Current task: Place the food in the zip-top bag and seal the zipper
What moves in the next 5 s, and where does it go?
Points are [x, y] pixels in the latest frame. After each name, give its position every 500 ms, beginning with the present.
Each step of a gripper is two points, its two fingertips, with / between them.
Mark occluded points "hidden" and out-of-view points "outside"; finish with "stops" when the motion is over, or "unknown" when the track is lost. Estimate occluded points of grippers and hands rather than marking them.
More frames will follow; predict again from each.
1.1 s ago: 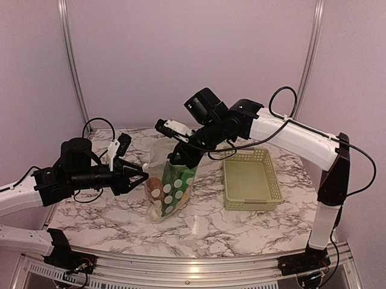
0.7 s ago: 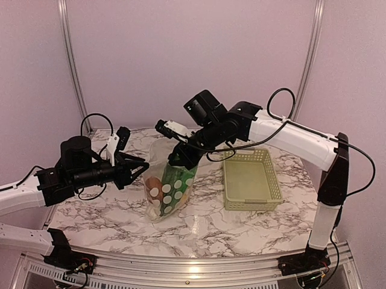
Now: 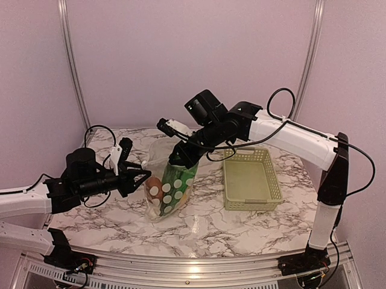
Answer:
clear zip-top bag with white dots: [169, 181] [169, 180] [160, 178] [158, 186] [160, 191] [160, 191] [159, 189] [159, 186] [160, 183] [162, 179] [160, 176]
brown potato: [154, 188] [153, 187] [145, 176] [144, 184] [145, 189] [146, 190] [145, 187] [145, 185] [145, 182] [144, 177] [142, 175]
green vegetables: [176, 186] [174, 185] [167, 182] [165, 190] [167, 192] [168, 192] [167, 191] [166, 189] [166, 187] [167, 182] [166, 179]
yellow-orange food item: [182, 200] [180, 200] [161, 203] [160, 209] [165, 212] [166, 212] [163, 211] [162, 211] [162, 209] [165, 204] [165, 200]
robot's left gripper: [146, 168]/[151, 173] [149, 168]/[150, 169] [149, 152]/[149, 152] [146, 163]/[146, 163] [148, 167]/[148, 167] [148, 167]/[148, 167] [147, 160]/[149, 165] [148, 158]/[148, 158] [145, 153]/[146, 153] [136, 147]/[136, 147] [134, 149]/[134, 149]
robot's right gripper: [171, 162]/[171, 162] [171, 162]/[171, 162] [164, 146]/[170, 139] [148, 164]/[152, 153] [144, 160]/[147, 149] [144, 164]/[145, 158] [145, 158]/[145, 156] [146, 155]/[146, 153] [161, 153]/[161, 151] [191, 154]/[192, 152] [203, 154]/[204, 152]

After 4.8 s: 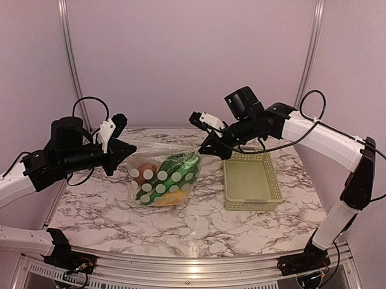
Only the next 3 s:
clear zip-top bag with white dots: [163, 175] [155, 179] [152, 180] [152, 179] [153, 177] [159, 174] [164, 170]
brown potato: [145, 174] [137, 177] [134, 176] [135, 173] [136, 170] [142, 168] [148, 165]
green vegetables: [170, 177] [159, 182] [156, 183] [156, 181] [158, 178] [165, 174] [172, 170]
yellow-orange food item: [170, 198] [158, 203] [153, 204] [152, 202] [154, 199] [165, 192] [175, 186]
robot's left gripper: [134, 148]/[134, 148] [133, 149]/[133, 149] [135, 150]/[135, 150] [136, 151]/[136, 151] [144, 143]/[144, 143] [142, 143]/[146, 147] [118, 127]/[135, 138]
robot's right gripper: [201, 151]/[202, 150] [207, 157]/[208, 155] [211, 163]/[214, 157] [195, 175]/[198, 168] [194, 165]/[194, 165] [195, 158]/[196, 157] [194, 157]/[206, 139]

